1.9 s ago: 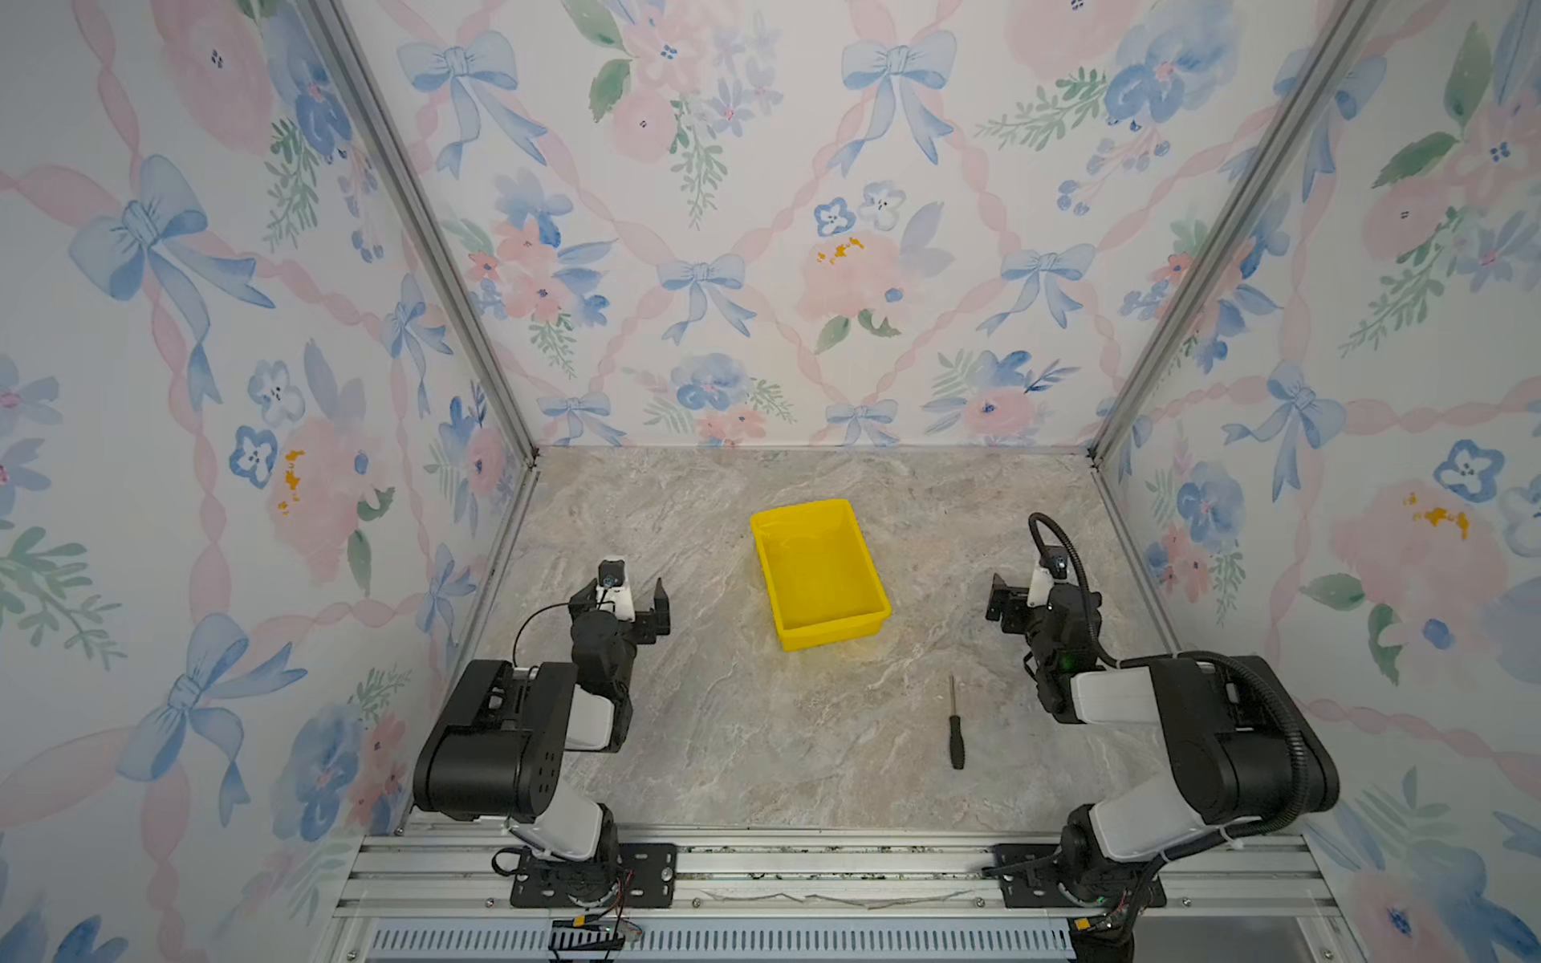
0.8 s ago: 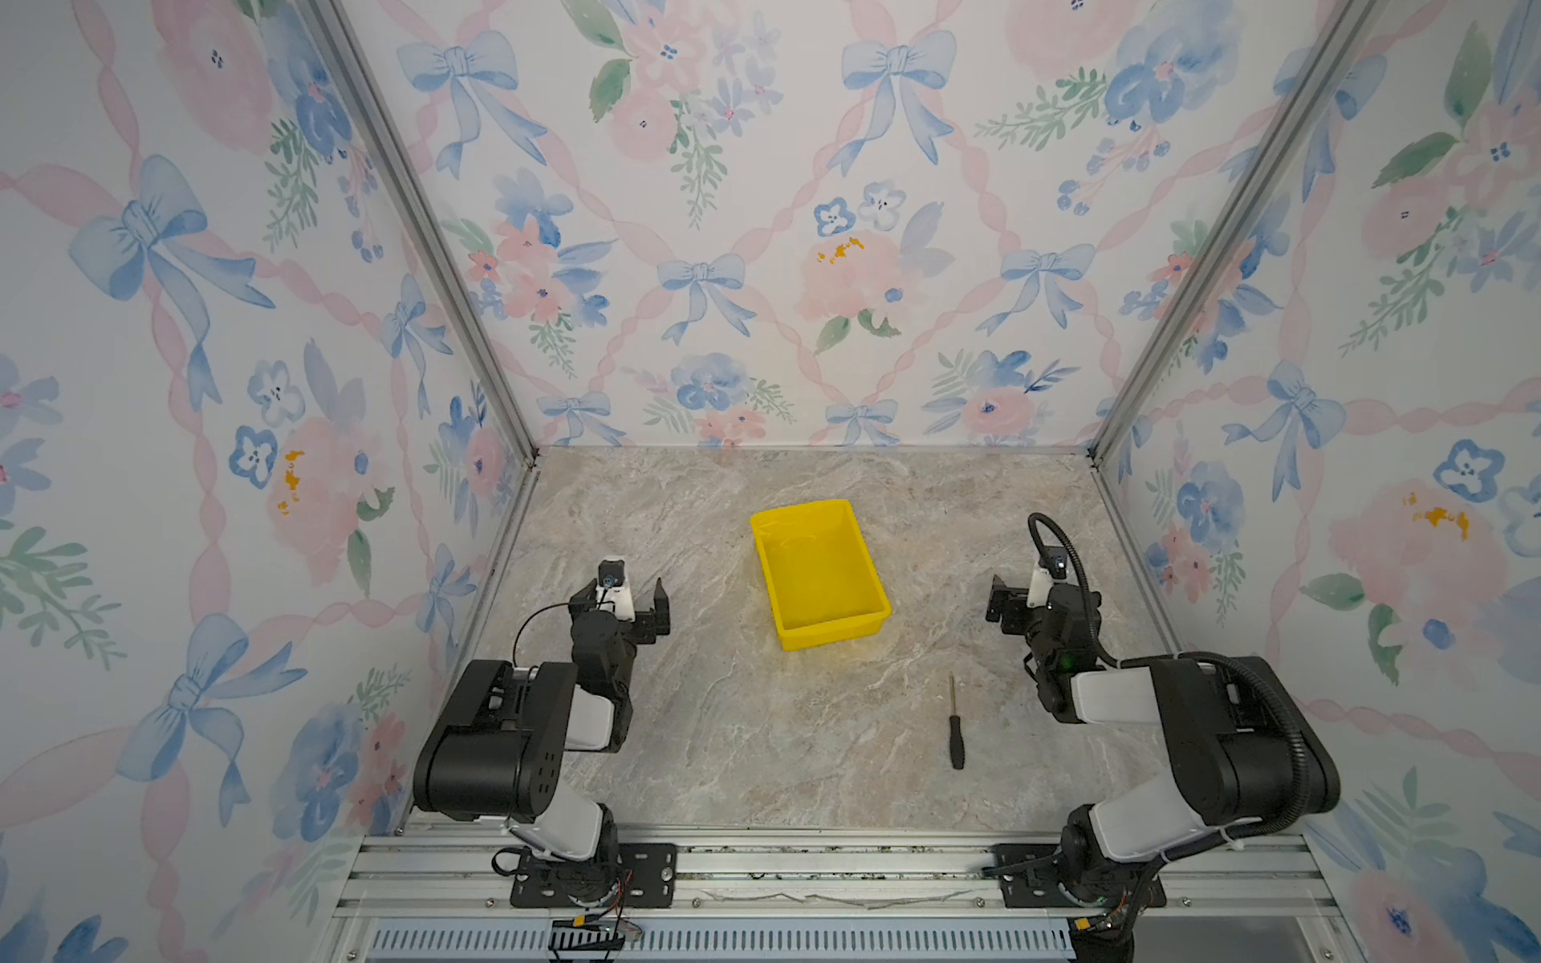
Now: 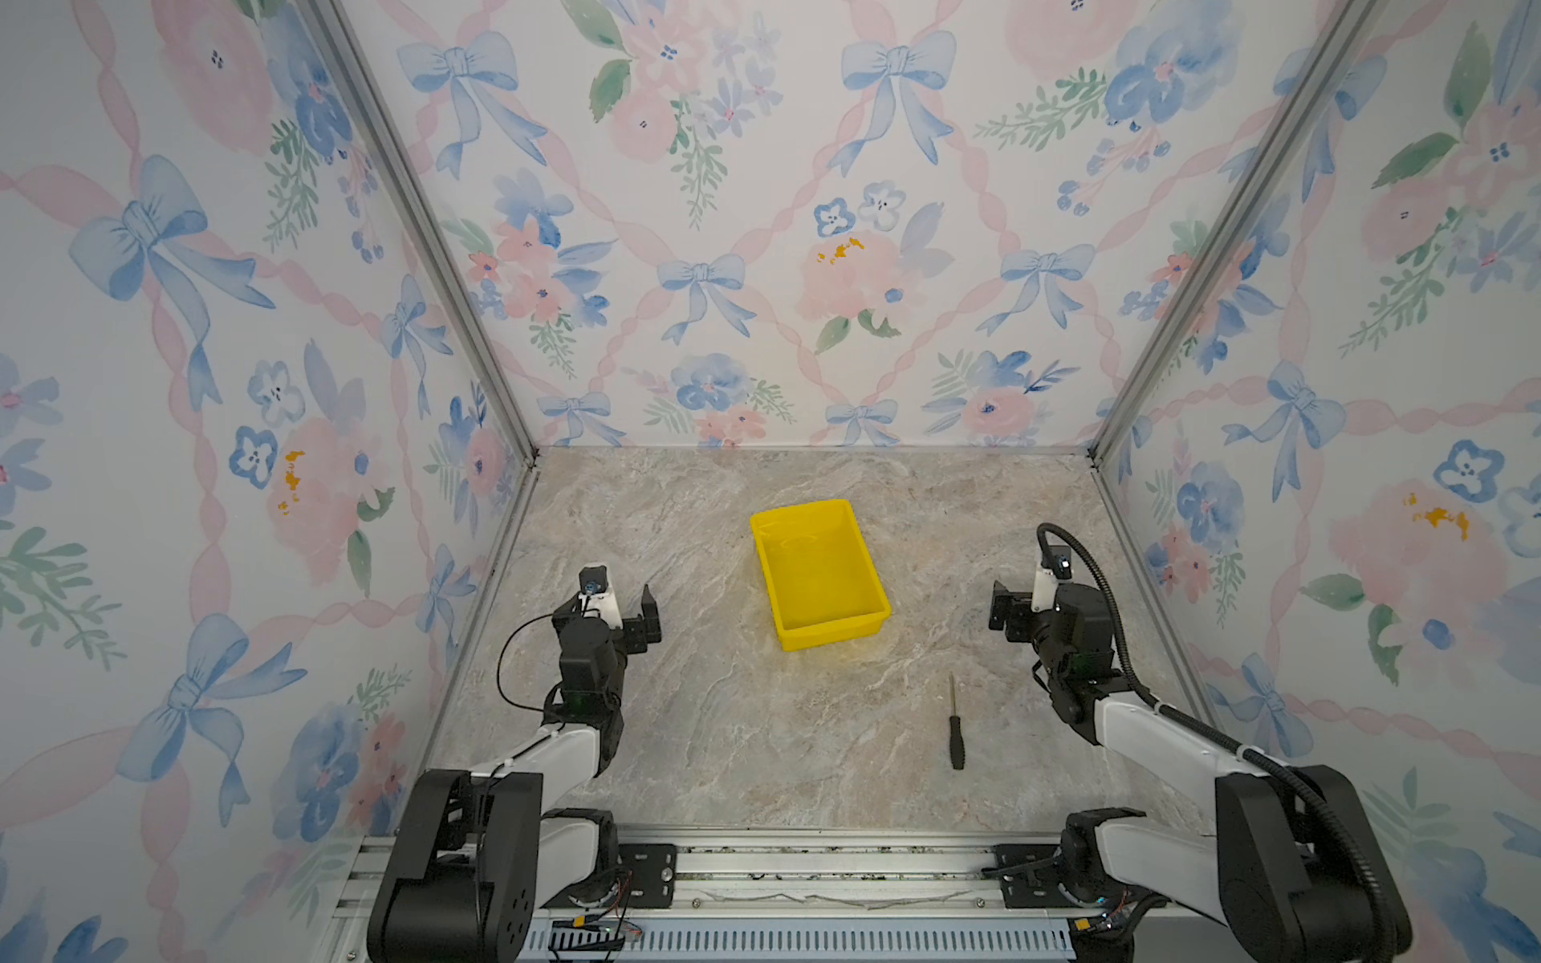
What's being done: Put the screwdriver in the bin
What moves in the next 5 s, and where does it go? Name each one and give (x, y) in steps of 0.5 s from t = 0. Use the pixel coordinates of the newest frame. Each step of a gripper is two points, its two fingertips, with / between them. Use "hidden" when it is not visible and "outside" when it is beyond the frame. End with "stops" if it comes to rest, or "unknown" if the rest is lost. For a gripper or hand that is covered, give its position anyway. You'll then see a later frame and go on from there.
black-handled screwdriver: (956, 725) (956, 725) (956, 725) (956, 725) (956, 725) (956, 725) (956, 718) hidden hidden (799, 571) (799, 580)
robot's left gripper: (584, 589)/(644, 584) (588, 583)/(644, 565) (655, 636)/(707, 622) (685, 648)/(735, 638) (681, 645)/(732, 636) (676, 644)/(728, 634) (673, 644)/(725, 633) (668, 641)/(721, 630) stops
robot's right gripper: (996, 584)/(1057, 585) (1015, 586)/(1084, 599) (964, 684)/(1030, 689) (929, 723)/(990, 722) (938, 740)/(978, 740) (944, 743)/(966, 742) (947, 737)/(957, 737) (909, 633)/(920, 631) (822, 573)/(832, 572) (791, 581)/(800, 580) (792, 592)/(801, 591)

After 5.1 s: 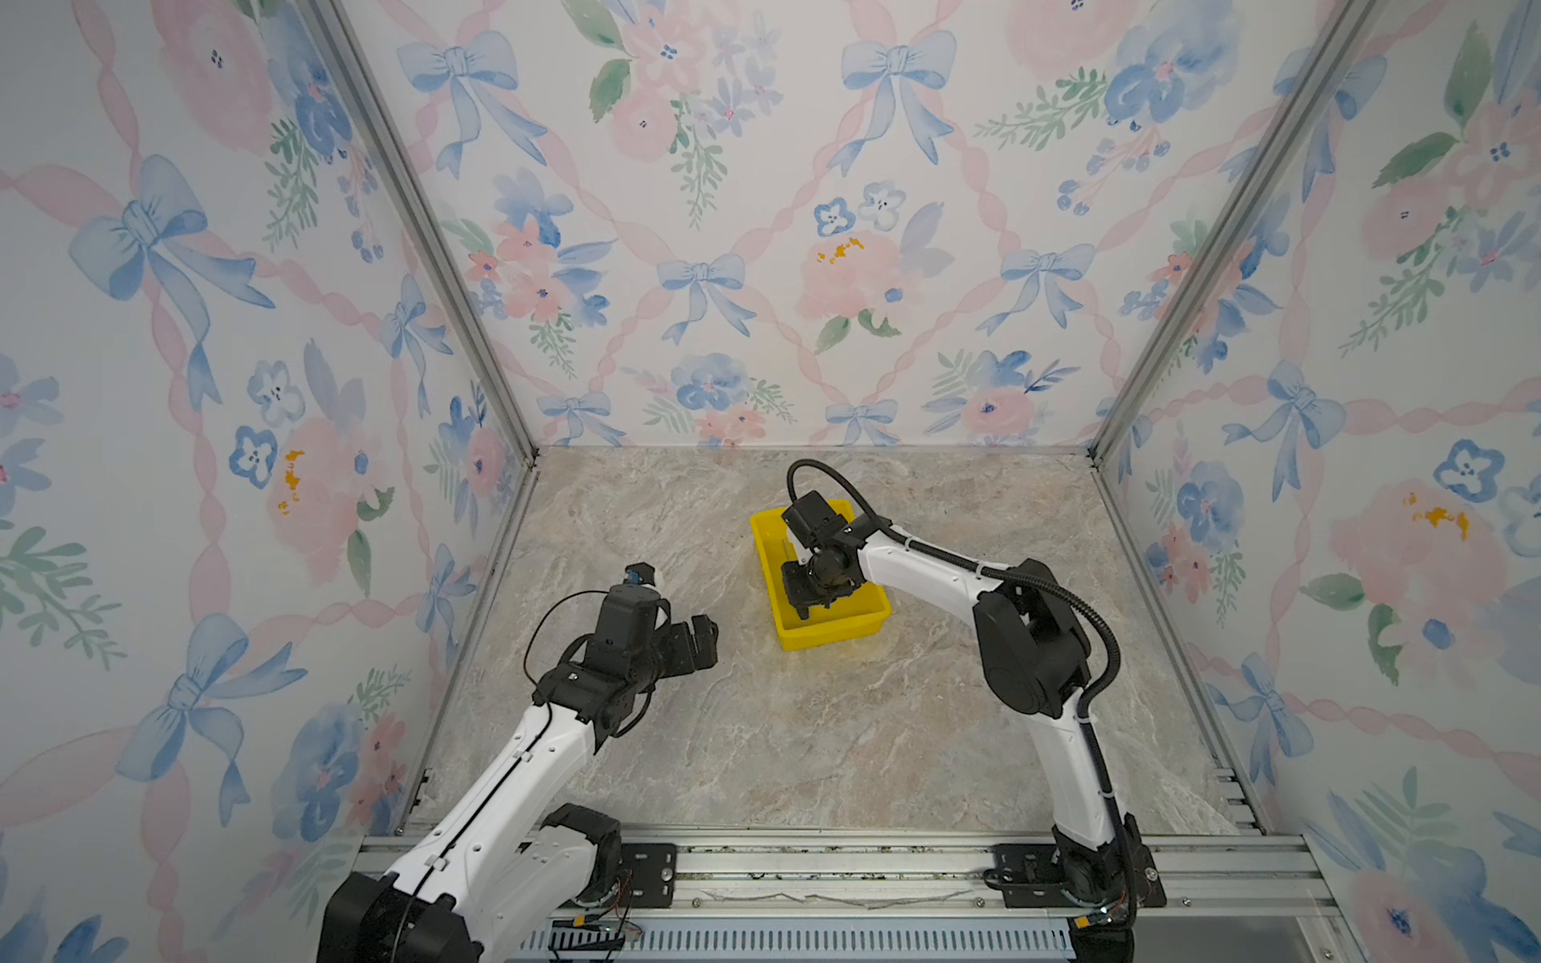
robot's left gripper: (660, 636)/(715, 625) (659, 639)/(713, 627) (657, 637)/(711, 625) (656, 638)/(711, 625) (651, 635)/(706, 623) (639, 627)/(697, 618) (616, 602)/(677, 597) (582, 626)/(645, 621) (581, 629)/(642, 625) (594, 595)/(653, 594) (603, 579)/(660, 580)
robot's right gripper: (793, 595)/(801, 594) (796, 600)/(805, 598) (794, 601)/(811, 599) (787, 596)/(815, 591) (798, 567)/(836, 559) (802, 574)/(855, 563) (906, 579)/(969, 572) (1003, 626)/(1071, 629) (1014, 644)/(1080, 646) (1005, 616)/(1067, 620) (994, 585)/(1052, 587)

